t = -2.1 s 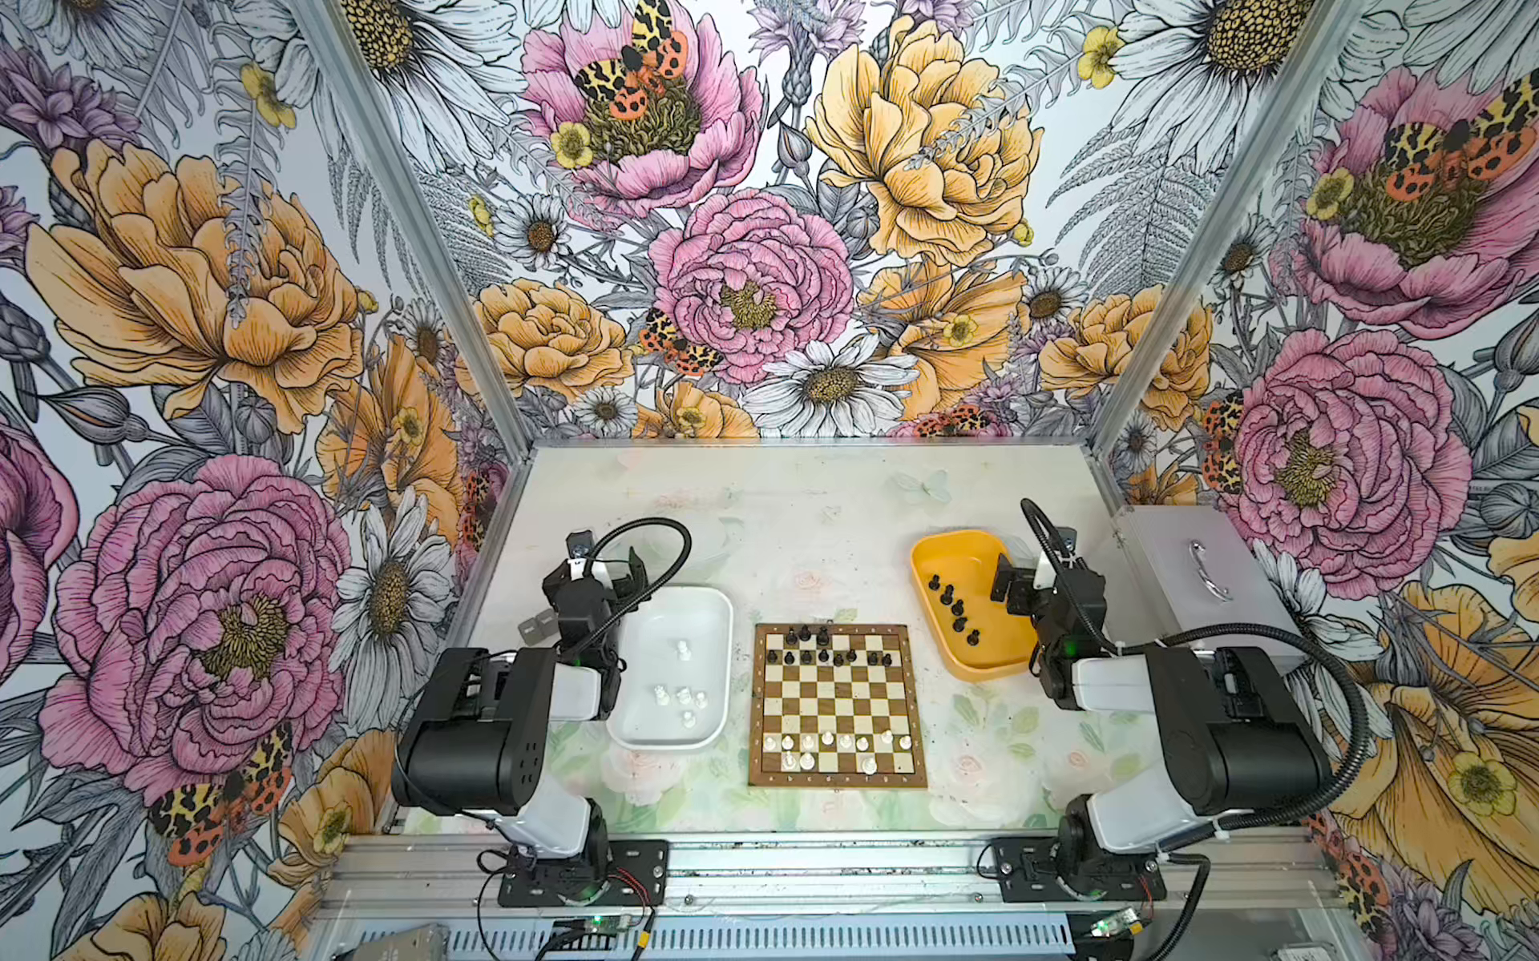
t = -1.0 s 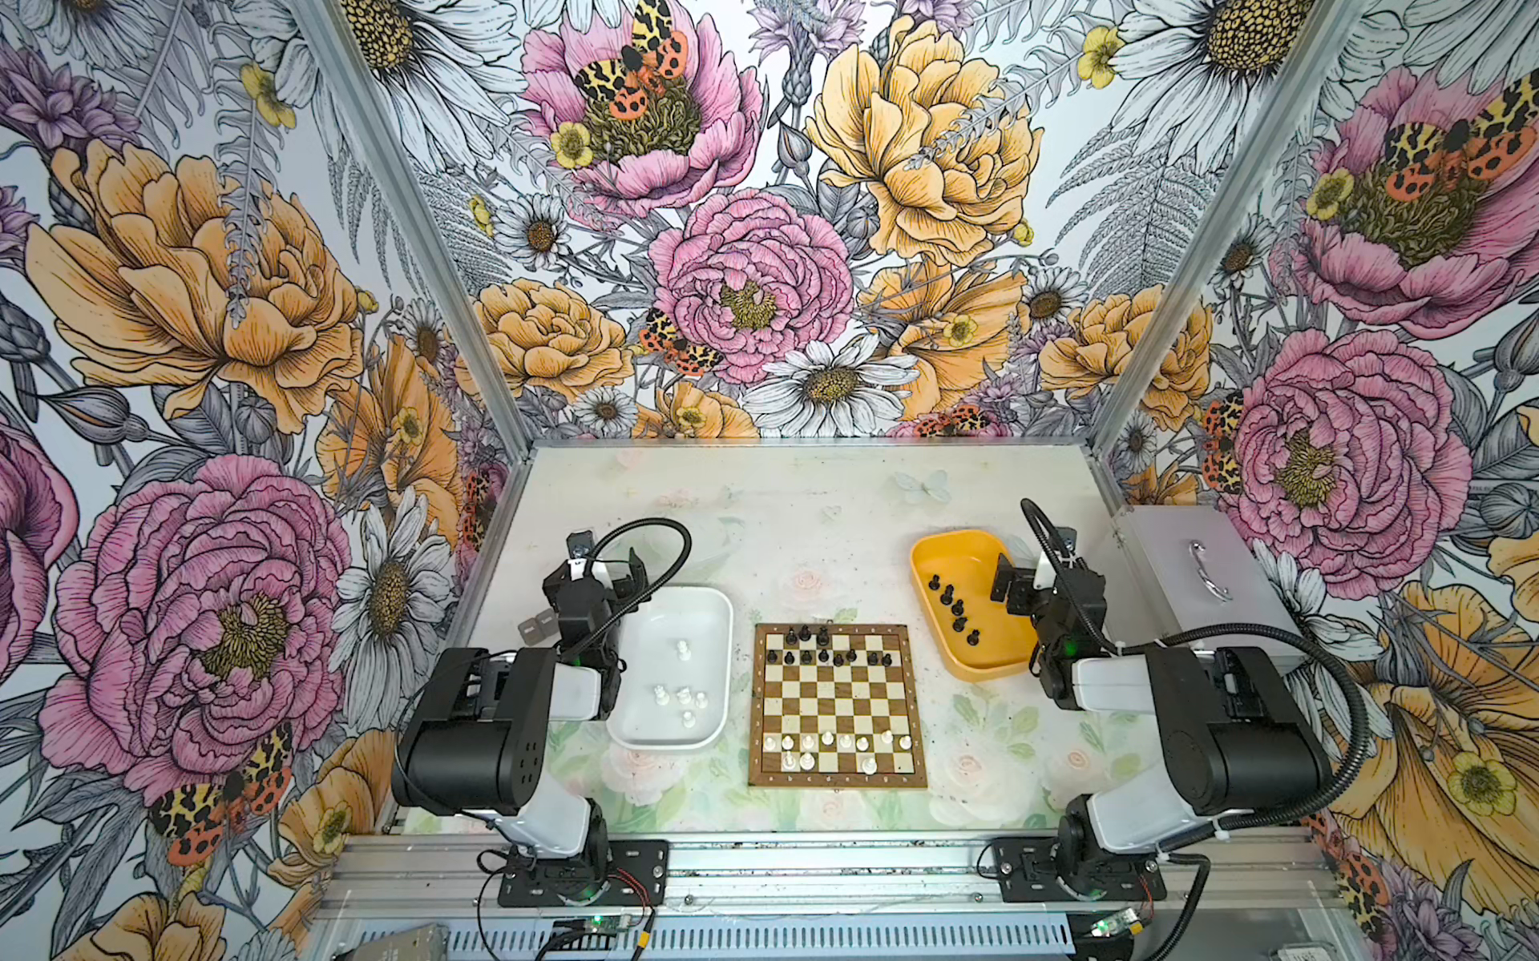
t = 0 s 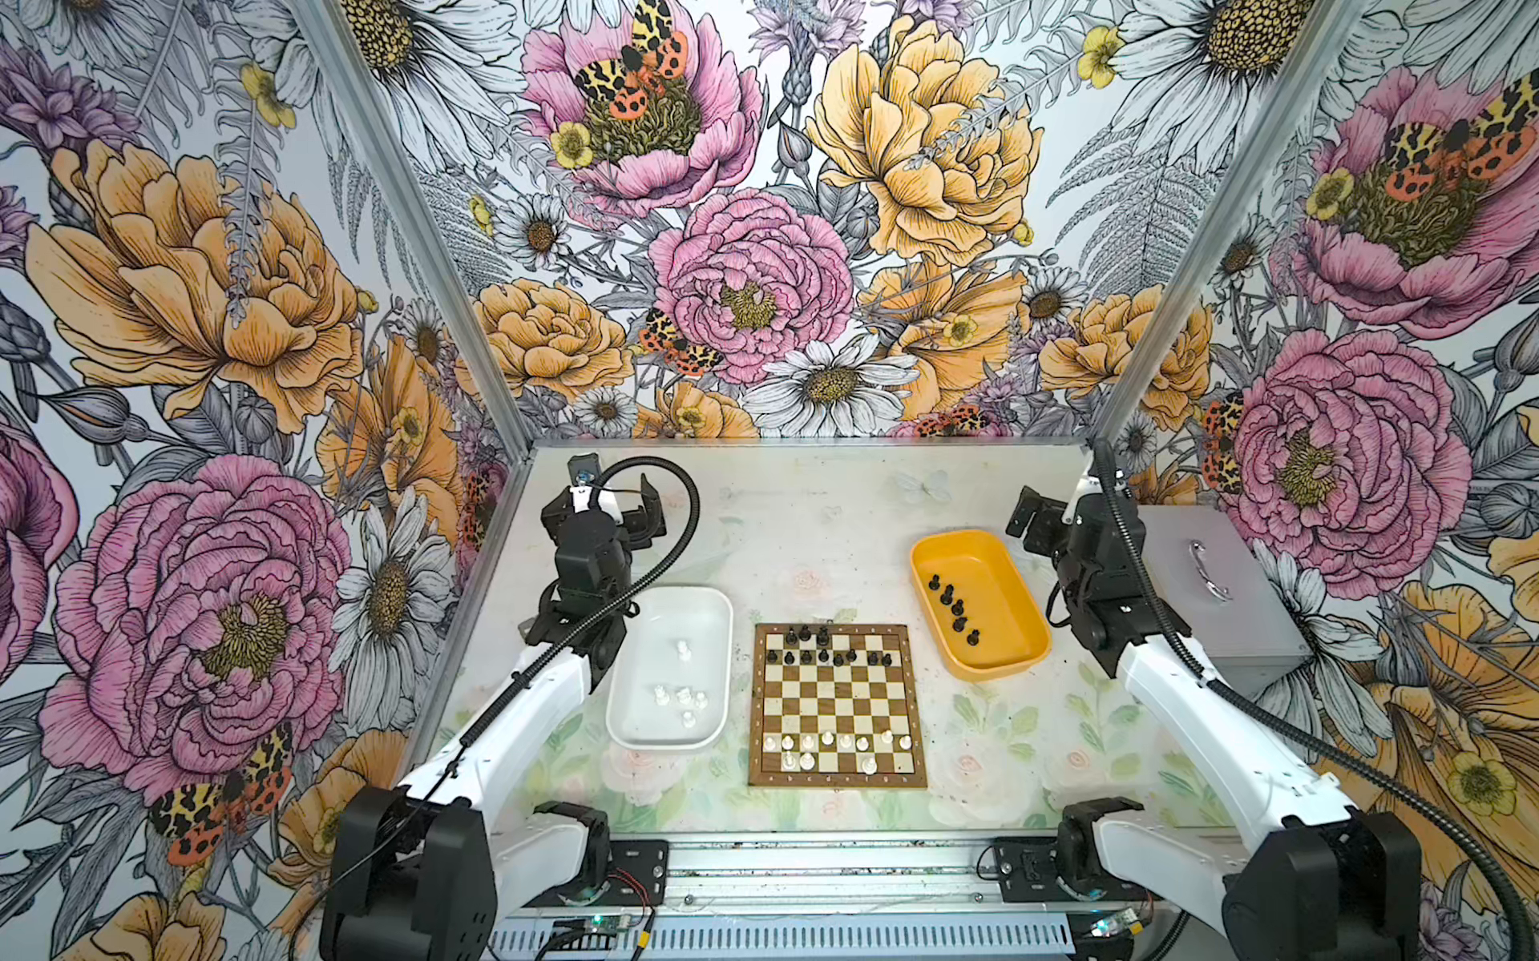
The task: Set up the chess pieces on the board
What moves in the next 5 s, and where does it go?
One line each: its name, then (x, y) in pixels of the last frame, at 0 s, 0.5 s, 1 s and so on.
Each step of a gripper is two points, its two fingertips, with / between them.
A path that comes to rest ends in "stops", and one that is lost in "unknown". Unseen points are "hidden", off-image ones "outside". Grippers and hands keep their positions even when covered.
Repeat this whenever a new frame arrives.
robot's left gripper: (575, 489)/(644, 479) (668, 472)/(739, 473) (734, 497)/(802, 502) stops
robot's right gripper: (1025, 491)/(1093, 509) (991, 543)/(1057, 555) (963, 572)/(1004, 577) (946, 576)/(972, 579) (942, 578)/(962, 581) stops

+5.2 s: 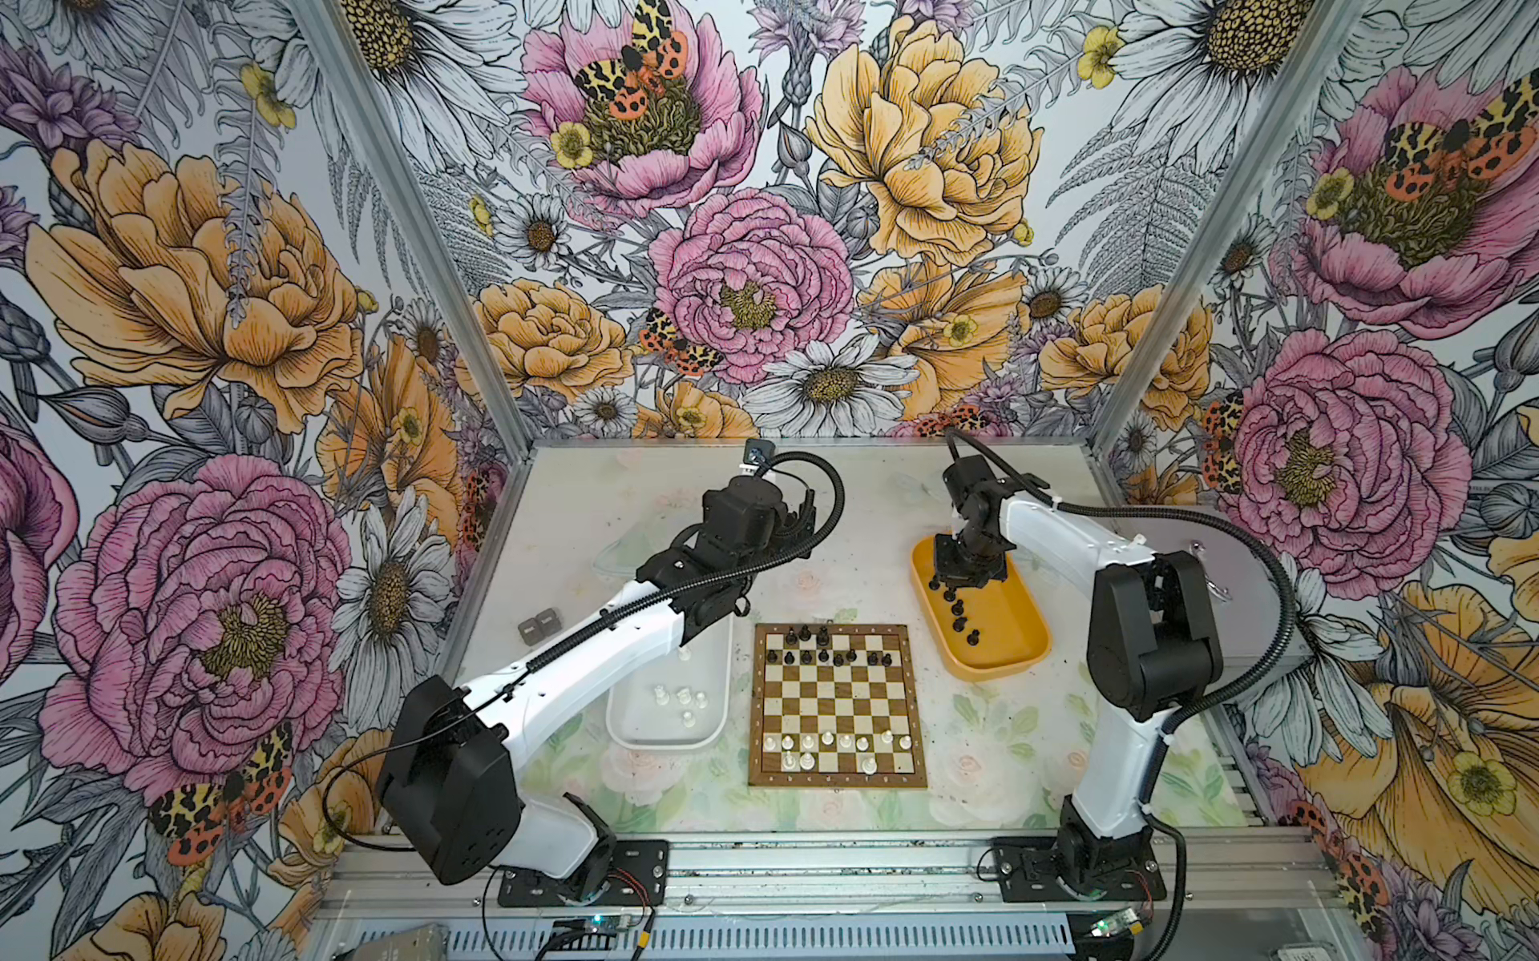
black chess piece: (950, 591) (931, 564) (898, 578) (870, 607) (855, 623) (846, 632) stops
robot's left gripper: (741, 495)/(806, 506) (730, 500)/(796, 510) (709, 539)/(777, 547) (675, 560)/(745, 563) stops
robot's right gripper: (948, 583)/(956, 583) (937, 544)/(945, 545) (890, 569)/(898, 568) (869, 598)/(877, 596) (851, 613)/(858, 612) (841, 624)/(848, 623) (841, 628)/(848, 626) (840, 631)/(847, 629) (836, 632)/(848, 629) (829, 631)/(851, 626) (831, 624)/(853, 618)

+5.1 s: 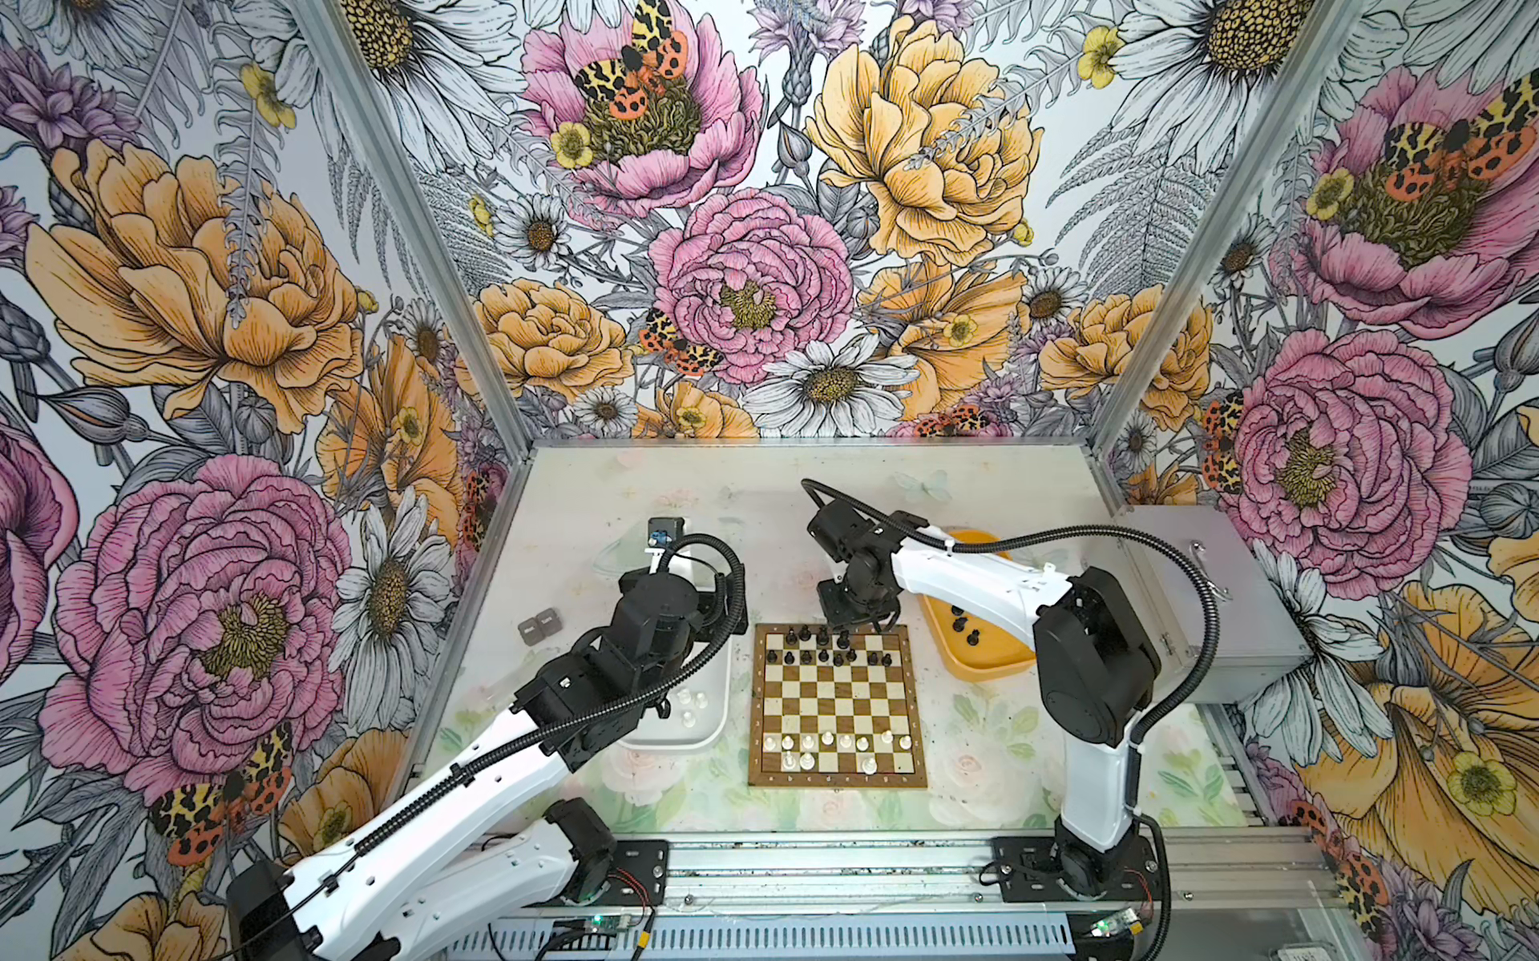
robot's left gripper: (672, 565)/(742, 569) (695, 542)/(765, 552) (782, 505)/(845, 525) (829, 507)/(885, 533) (820, 502)/(875, 526) (810, 497)/(865, 518) (797, 492)/(852, 511) stops
robot's right gripper: (832, 621)/(856, 615) (857, 552)/(892, 550) (935, 557)/(962, 559) (950, 589)/(975, 591) (955, 587)/(976, 590) (941, 583)/(962, 586) (927, 566)/(947, 570) stops

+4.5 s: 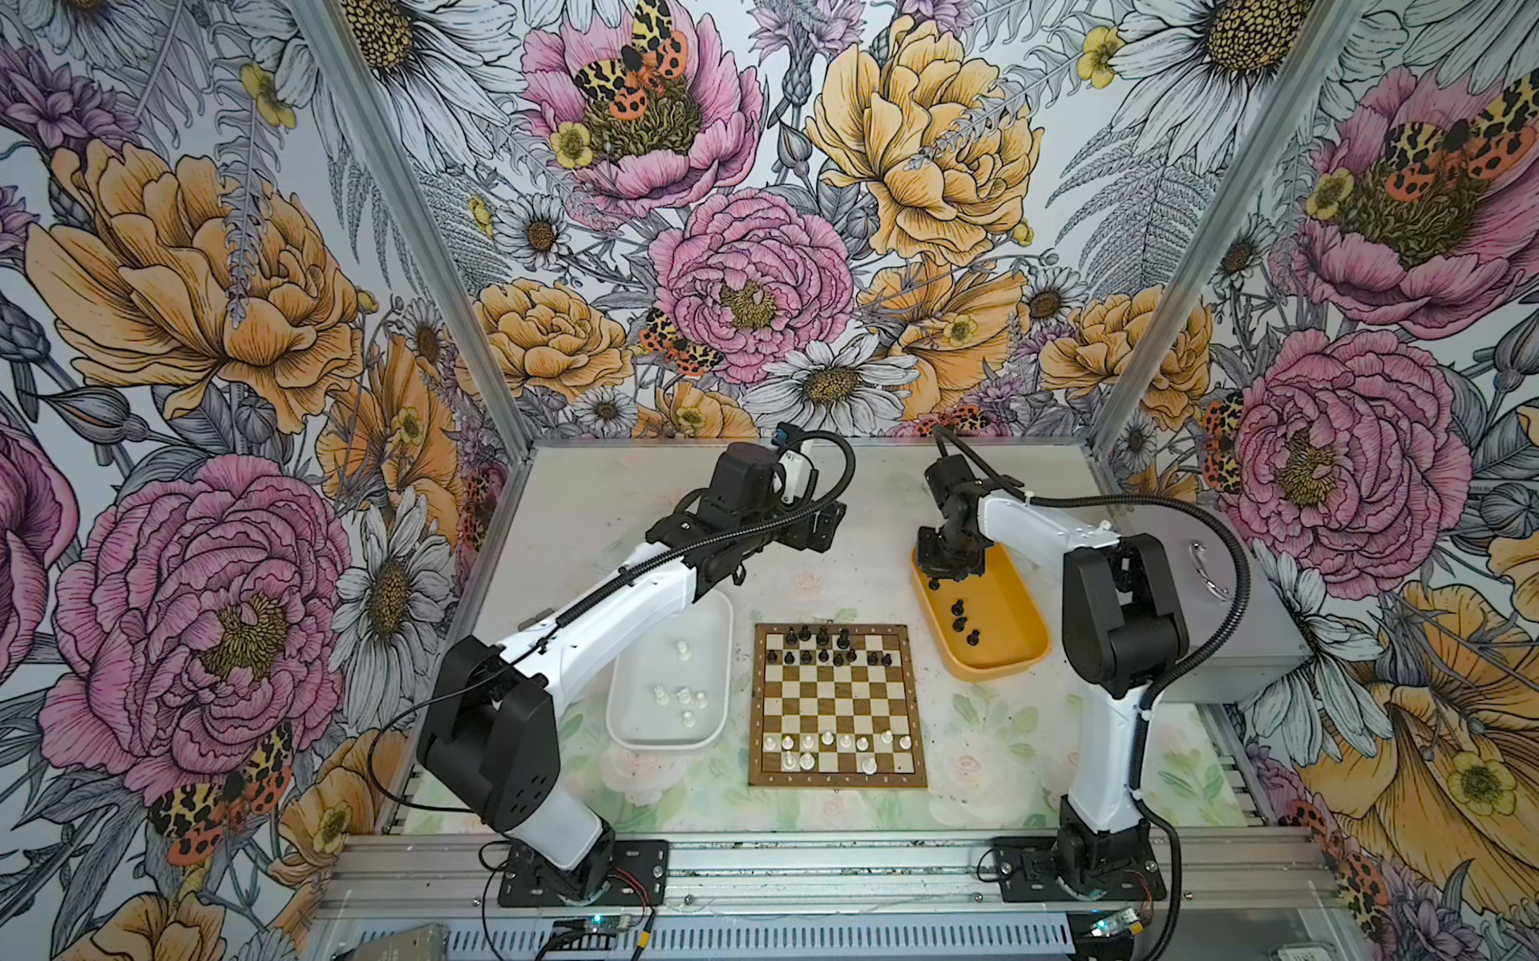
black chess piece: (935, 584) (935, 584) (936, 583) (937, 578) (930, 567) (914, 589) (902, 611) (895, 629) (892, 638) stops
robot's left gripper: (788, 490)/(844, 509) (787, 491)/(843, 510) (785, 493)/(841, 512) (778, 501)/(834, 520) (774, 506)/(830, 525) (764, 509)/(822, 527) (753, 514)/(811, 531) (723, 548)/(782, 564) (723, 572)/(782, 588) stops
robot's right gripper: (929, 572)/(940, 574) (930, 577)/(940, 578) (932, 578)/(939, 579) (937, 574)/(943, 575) (928, 560)/(935, 560) (908, 578)/(914, 578) (896, 608)/(903, 608) (894, 630)/(901, 629) (891, 635)/(898, 634) stops

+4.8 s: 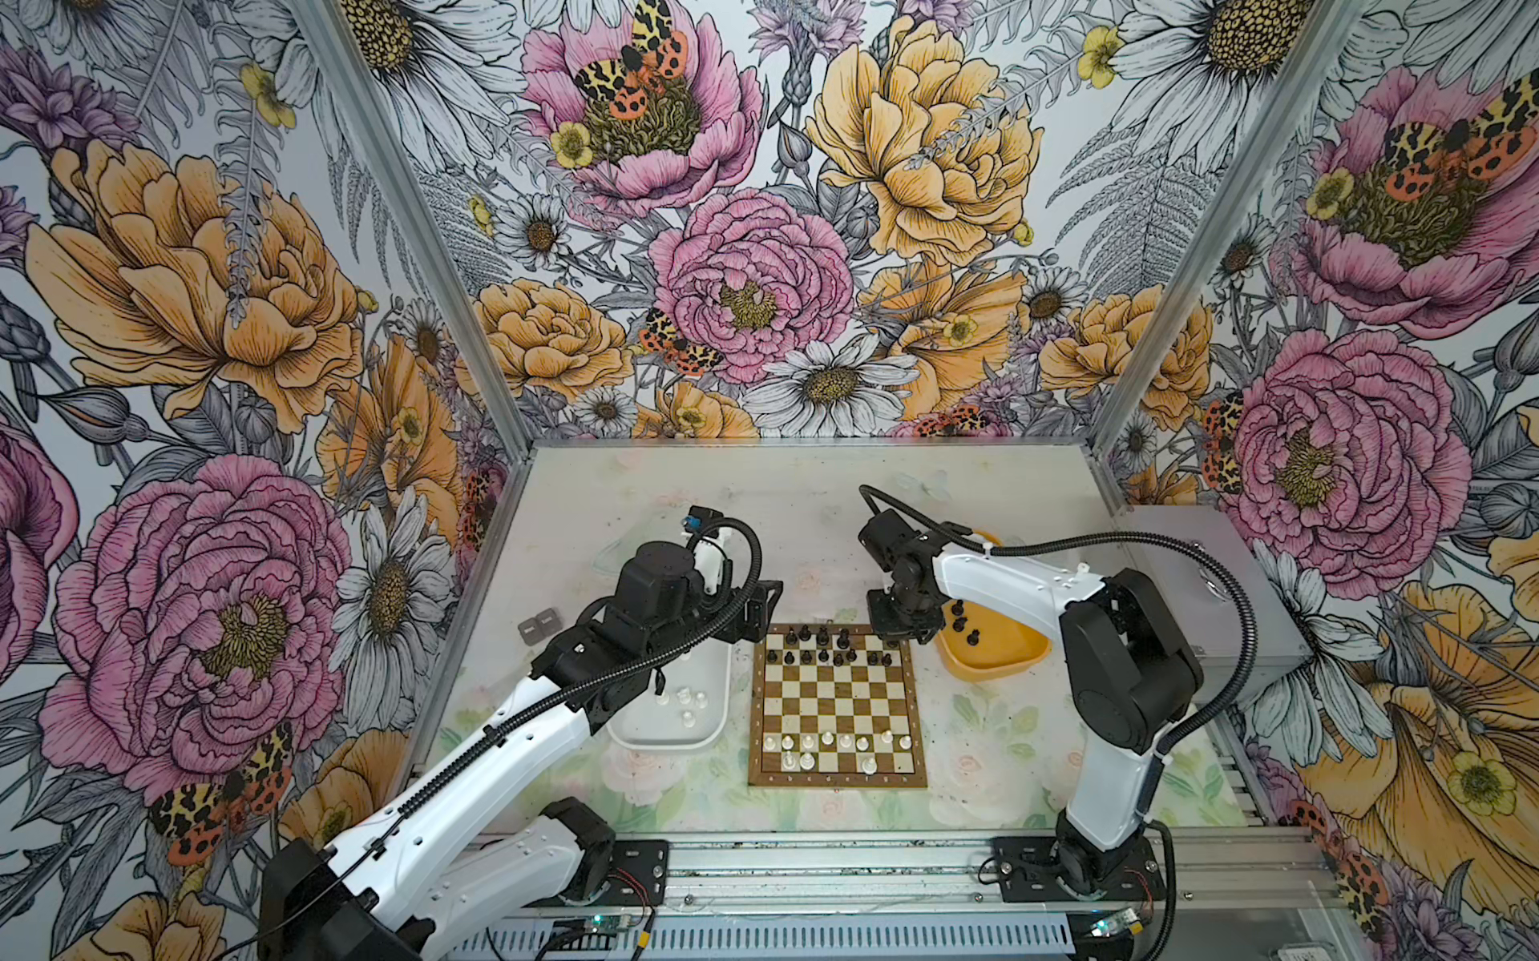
robot's left gripper: (721, 572)/(780, 587) (720, 571)/(779, 586) (719, 565)/(778, 581) (798, 545)/(853, 570) (822, 537)/(877, 564) (820, 539)/(875, 567) (815, 538)/(870, 565) (811, 536)/(865, 562) (806, 533)/(861, 558) stops
robot's right gripper: (887, 635)/(896, 635) (877, 634)/(899, 633) (882, 585)/(906, 584) (966, 578)/(987, 580) (969, 596)/(987, 598) (955, 600)/(975, 602) stops

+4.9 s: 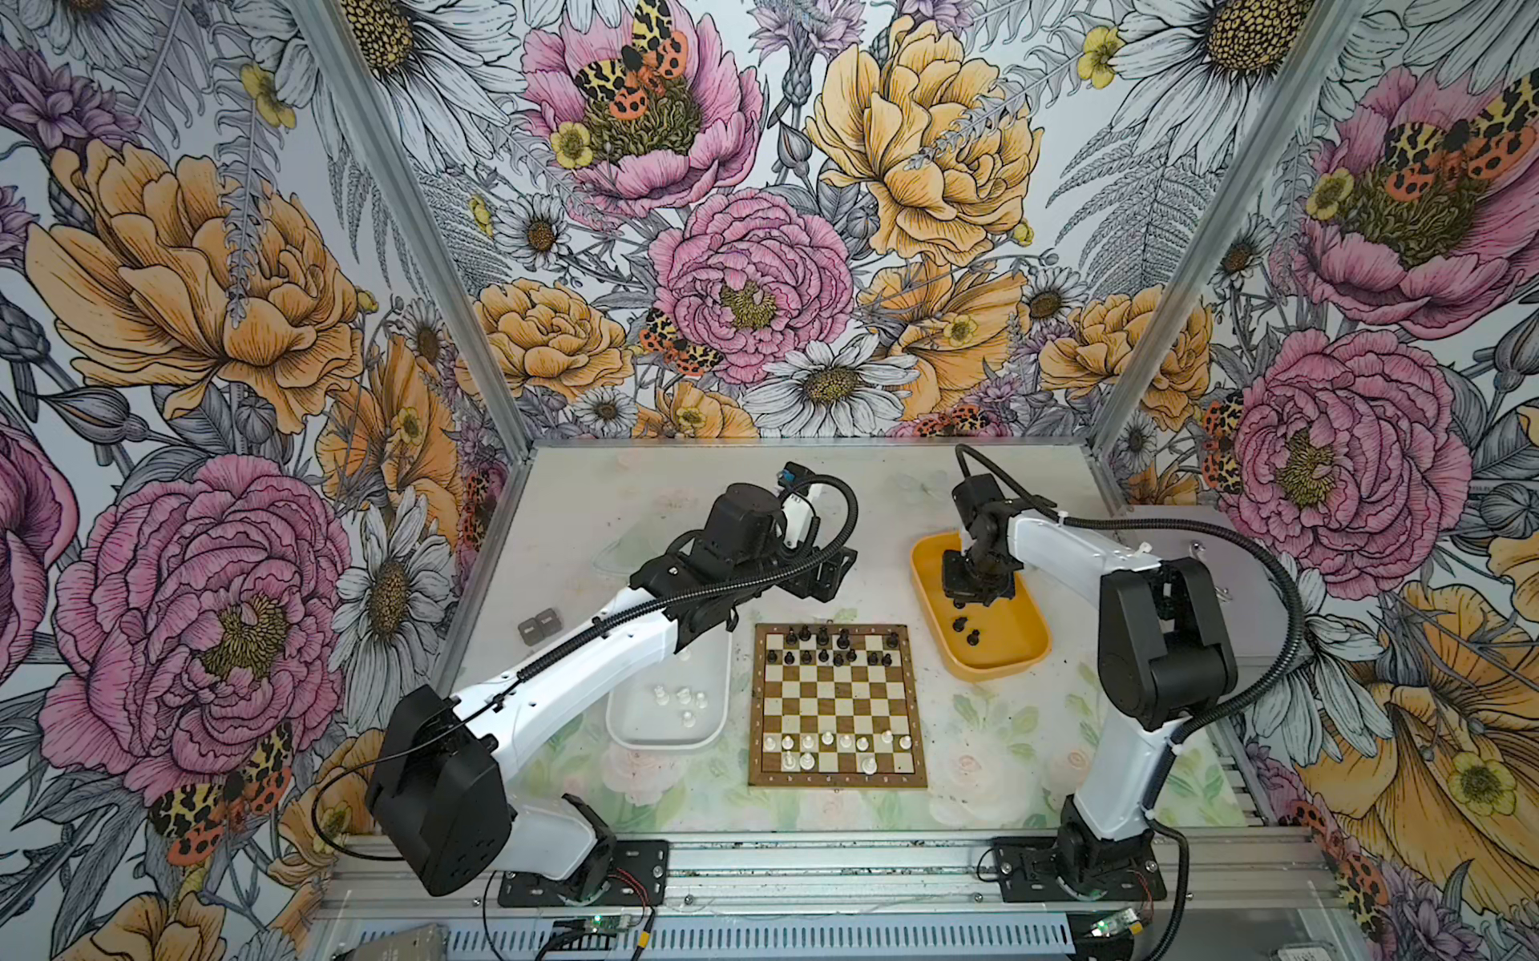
black chess piece: (959, 598) (947, 585) (934, 571) (921, 557) (897, 587) (873, 617) (868, 625) (863, 633) stops
robot's left gripper: (799, 531)/(854, 556) (795, 531)/(851, 556) (784, 533)/(841, 556) (764, 534)/(822, 556) (748, 537)/(807, 556) (730, 564)/(789, 582) stops
robot's right gripper: (959, 597)/(965, 598) (959, 596)/(965, 596) (949, 561)/(955, 561) (919, 554)/(925, 554) (891, 570)/(897, 570) (874, 614)/(879, 613) (865, 633)/(871, 632) (861, 637)/(866, 636) stops

